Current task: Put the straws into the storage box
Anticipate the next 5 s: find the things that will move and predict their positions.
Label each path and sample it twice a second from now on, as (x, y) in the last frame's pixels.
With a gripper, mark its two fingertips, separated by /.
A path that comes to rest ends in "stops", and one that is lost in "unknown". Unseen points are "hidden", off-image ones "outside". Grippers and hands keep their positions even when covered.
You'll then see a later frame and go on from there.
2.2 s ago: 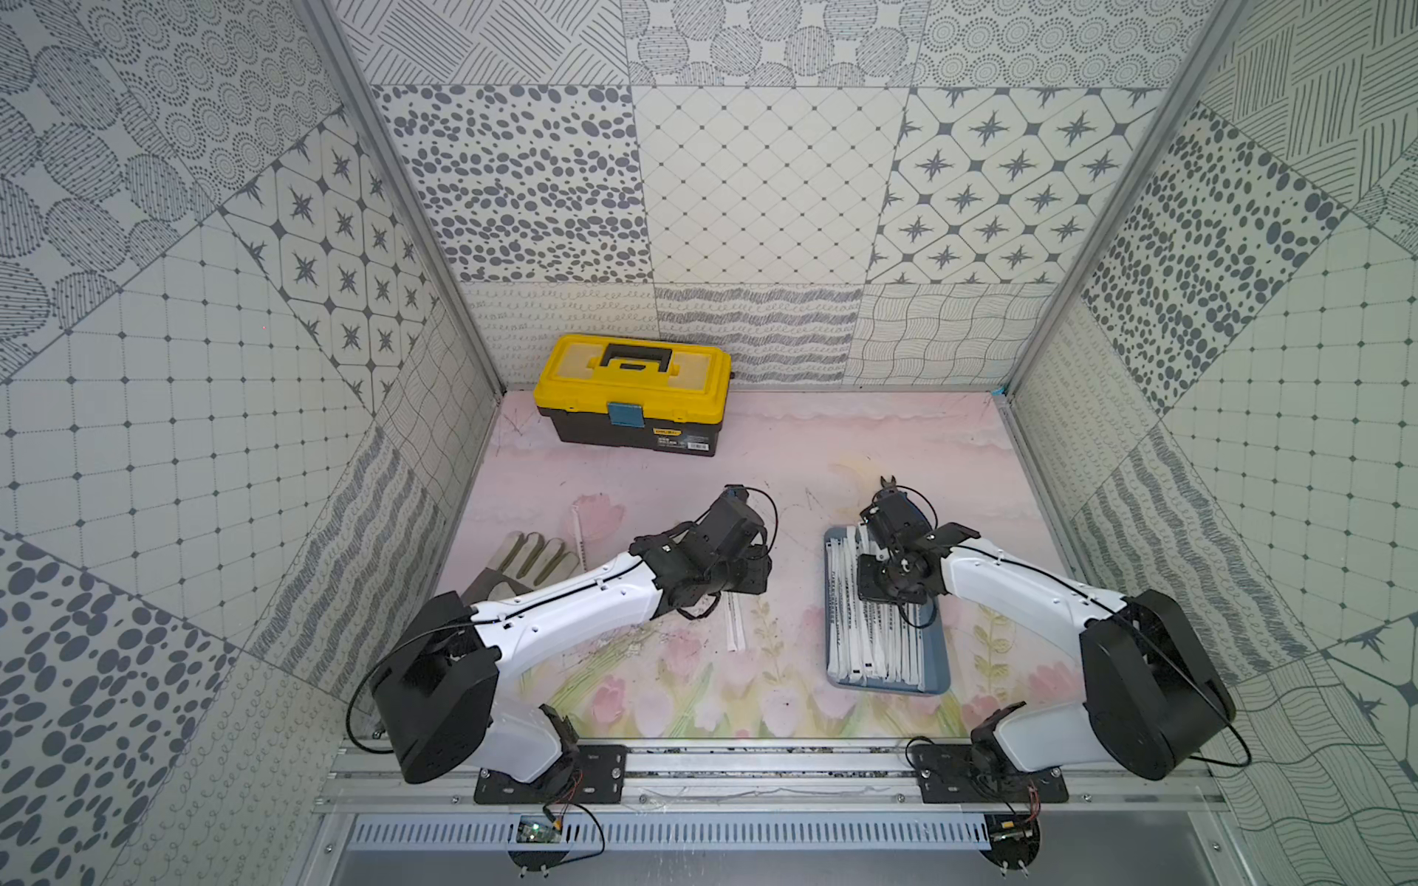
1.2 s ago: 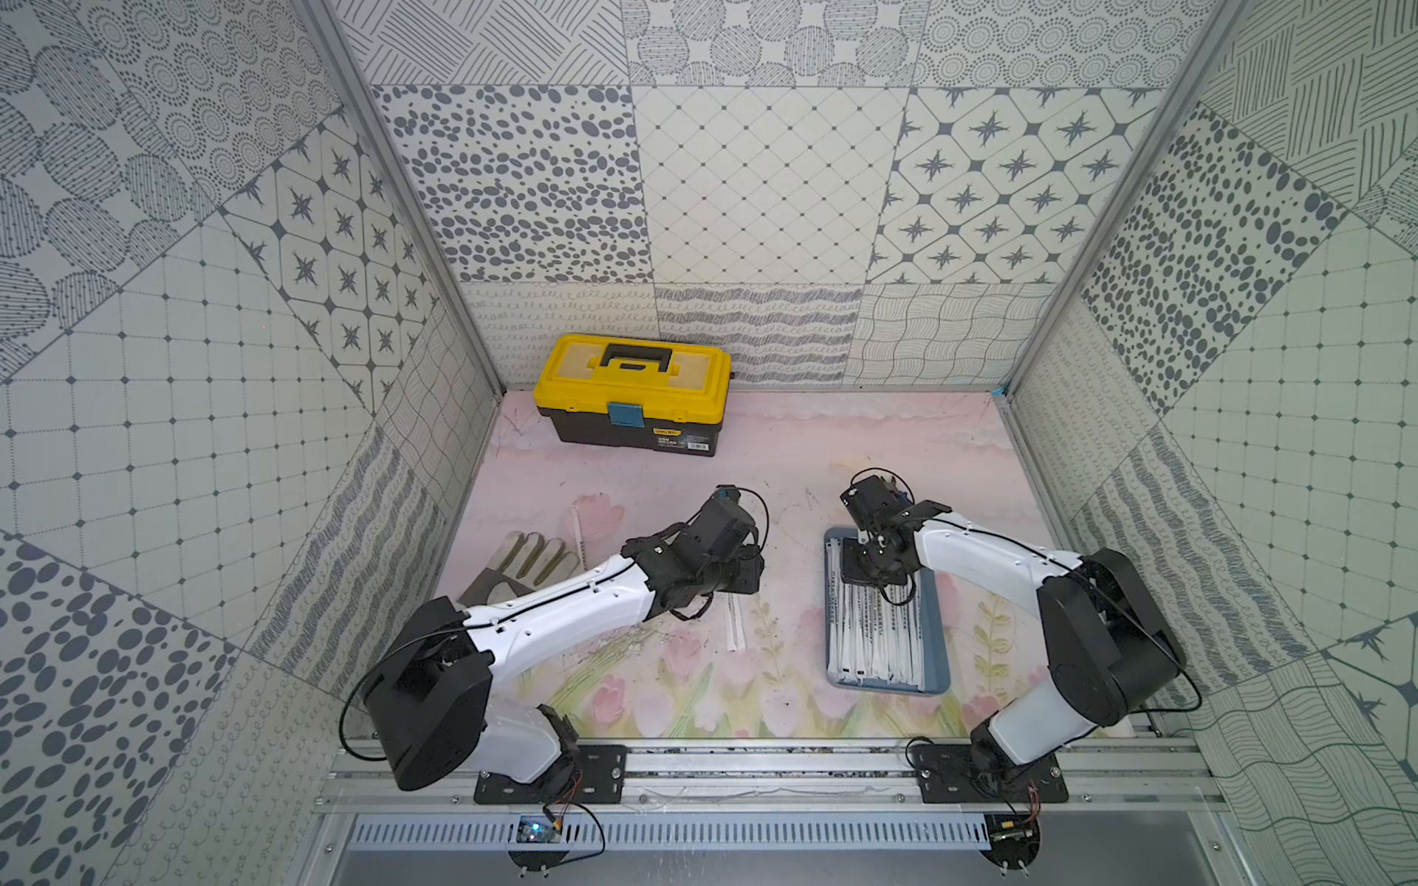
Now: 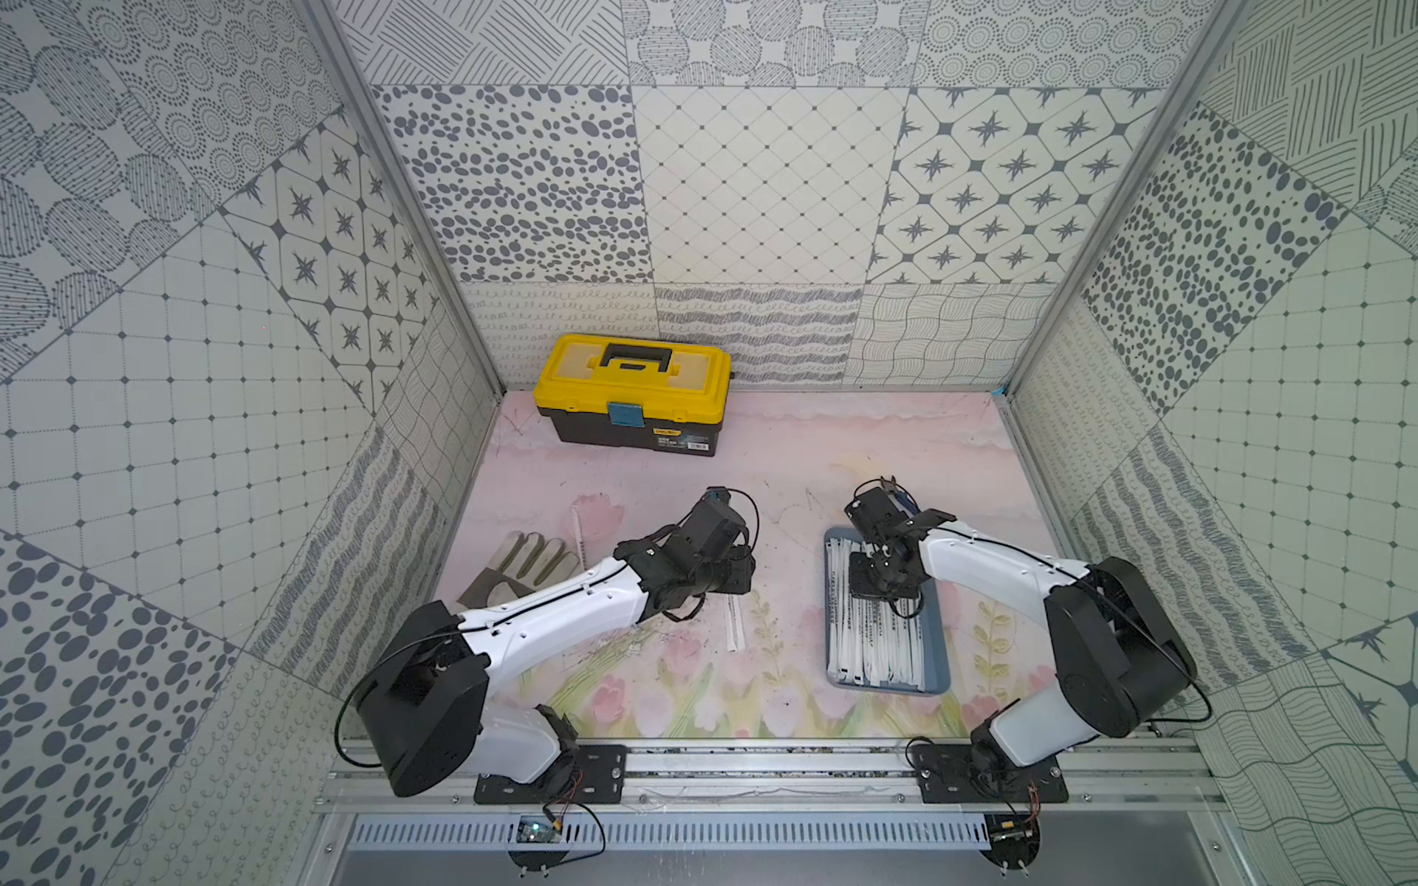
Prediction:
white wrapped straw: (738, 602) (738, 602) (738, 602) (742, 602) (904, 611) (897, 615) stops
robot's left gripper: (727, 564)/(753, 565) (686, 552)/(712, 549) (638, 572)/(664, 565) (639, 571)/(665, 565) (702, 559)/(728, 558) (738, 572)/(764, 575) (668, 559)/(694, 555) (668, 572)/(694, 568) (676, 575)/(702, 572) (649, 564)/(675, 559) (631, 566)/(657, 559)
robot's right gripper: (867, 591)/(870, 591) (788, 565)/(803, 564) (725, 578)/(736, 577) (731, 580)/(735, 579) (874, 564)/(878, 564) (870, 590)/(880, 591) (814, 571)/(821, 571) (874, 566)/(882, 567) (870, 586)/(877, 587) (745, 588)/(757, 586) (709, 593)/(720, 591)

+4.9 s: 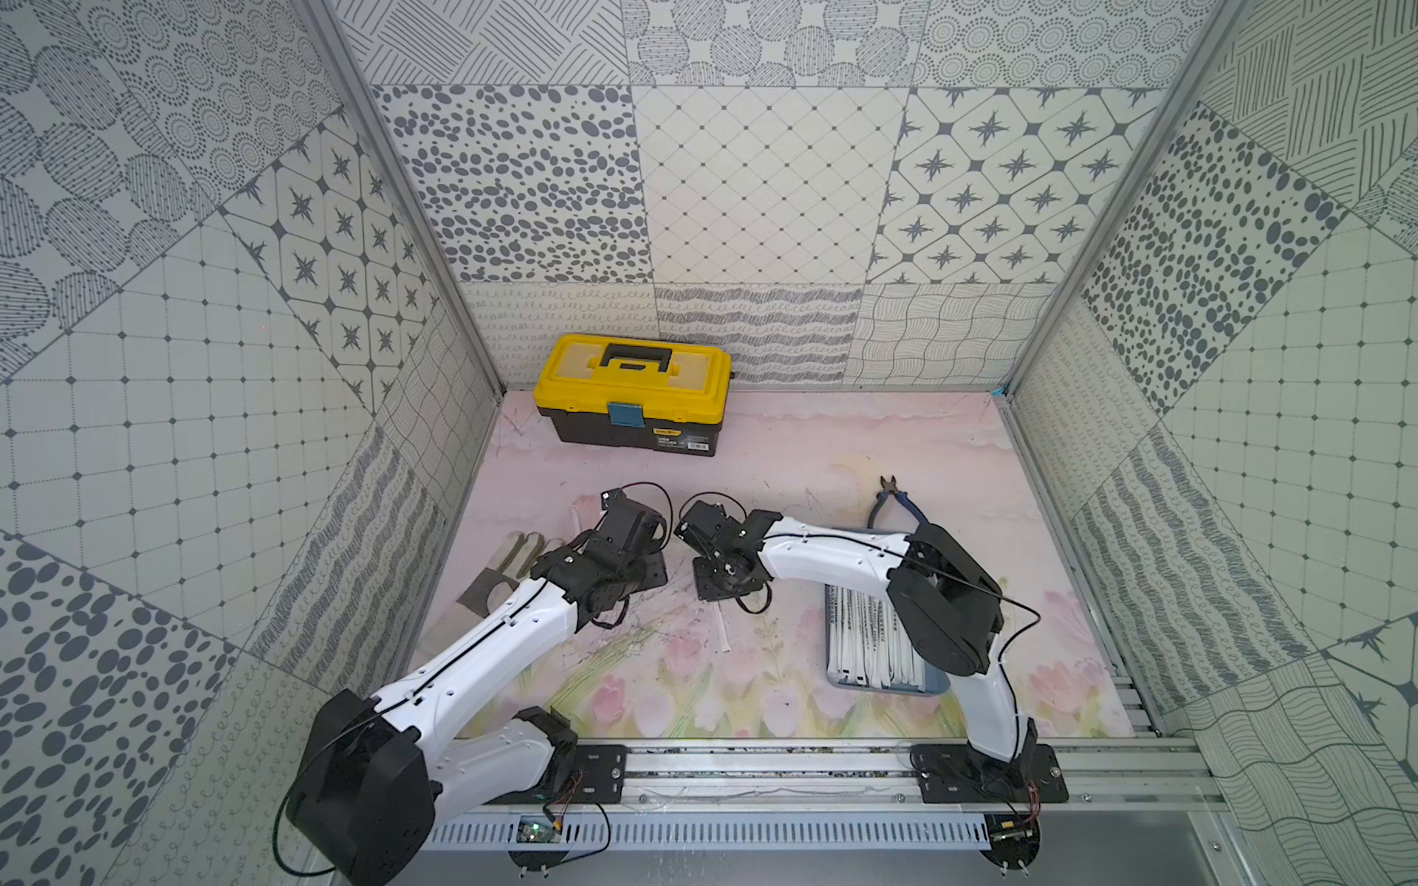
white wrapped straw: (718, 602) (731, 605) (831, 613) (888, 618) stops
white wrapped straw: (581, 556) (581, 556) (581, 556) (581, 556) (582, 563) (585, 574) (589, 572) (647, 593) (707, 615) (746, 629) (755, 633)
robot's left gripper: (632, 566)/(658, 560) (626, 564)/(652, 557) (705, 552)/(731, 554) (727, 568)/(753, 571) (646, 544)/(675, 538) (568, 562)/(593, 548) (583, 585)/(601, 576) (640, 584)/(640, 584) (729, 629)/(741, 626) (667, 583)/(685, 577) (659, 585)/(678, 580)
robot's right gripper: (709, 589)/(721, 587) (725, 589)/(727, 589) (893, 583)/(896, 584) (892, 606)/(895, 607) (867, 587)/(881, 587) (806, 596)/(820, 595) (802, 591)/(816, 590) (804, 585)/(818, 585) (786, 589)/(800, 590) (737, 602)/(755, 600) (743, 606)/(747, 605)

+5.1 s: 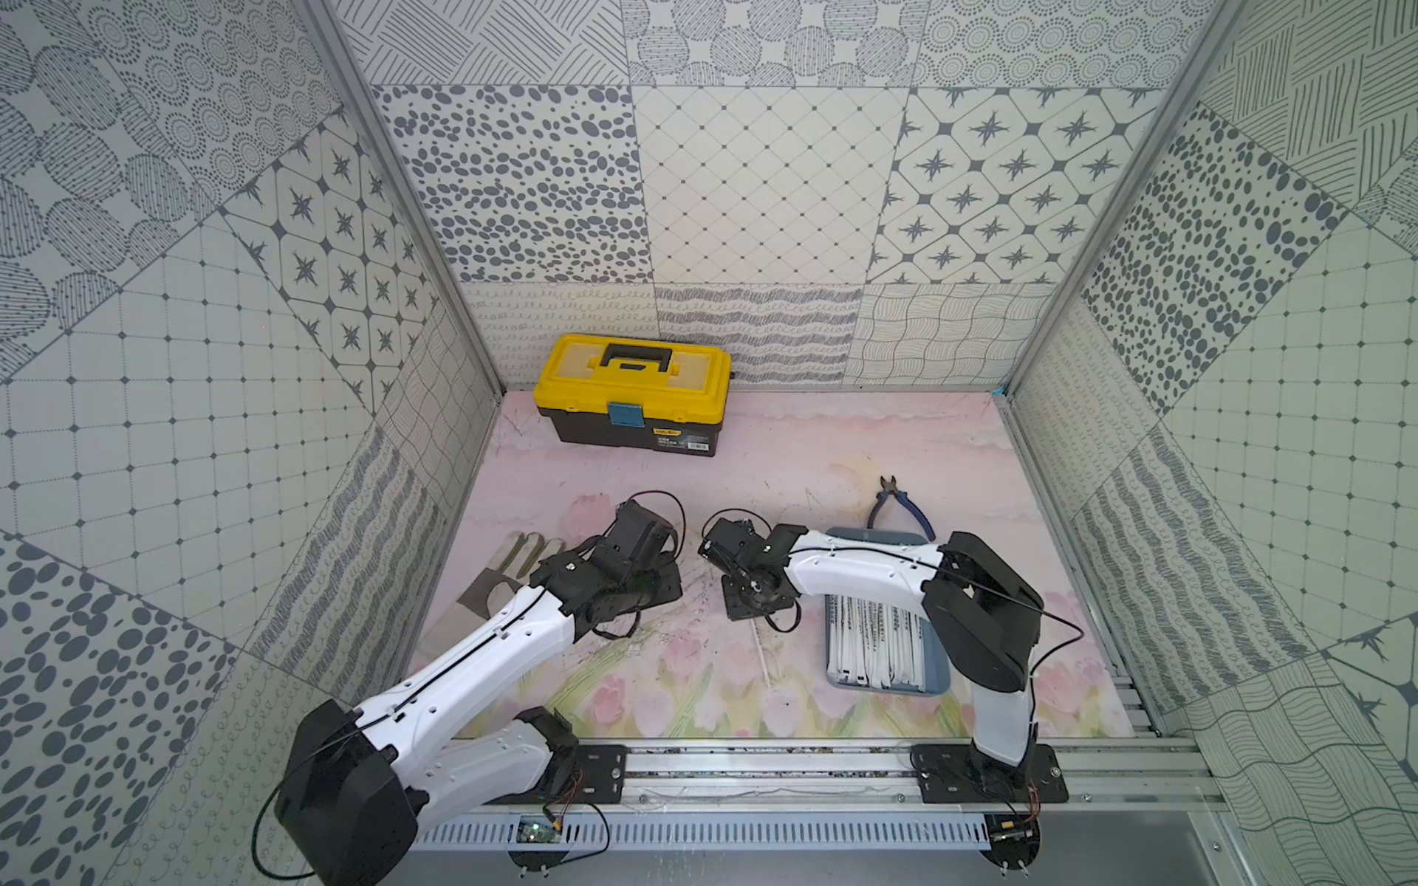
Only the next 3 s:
white wrapped straw: (756, 633) (893, 614) stops
robot's left gripper: (657, 583)/(676, 577) (657, 568)/(677, 563) (663, 568)/(682, 564) (629, 550)/(674, 546) (573, 534)/(628, 530) (580, 532)/(631, 532) (576, 523)/(625, 520)
robot's right gripper: (747, 604)/(749, 604) (886, 570)/(888, 571) (887, 592)/(896, 592) (875, 534)/(922, 541) (934, 502)/(991, 515) (910, 507)/(963, 512) (910, 501)/(962, 506)

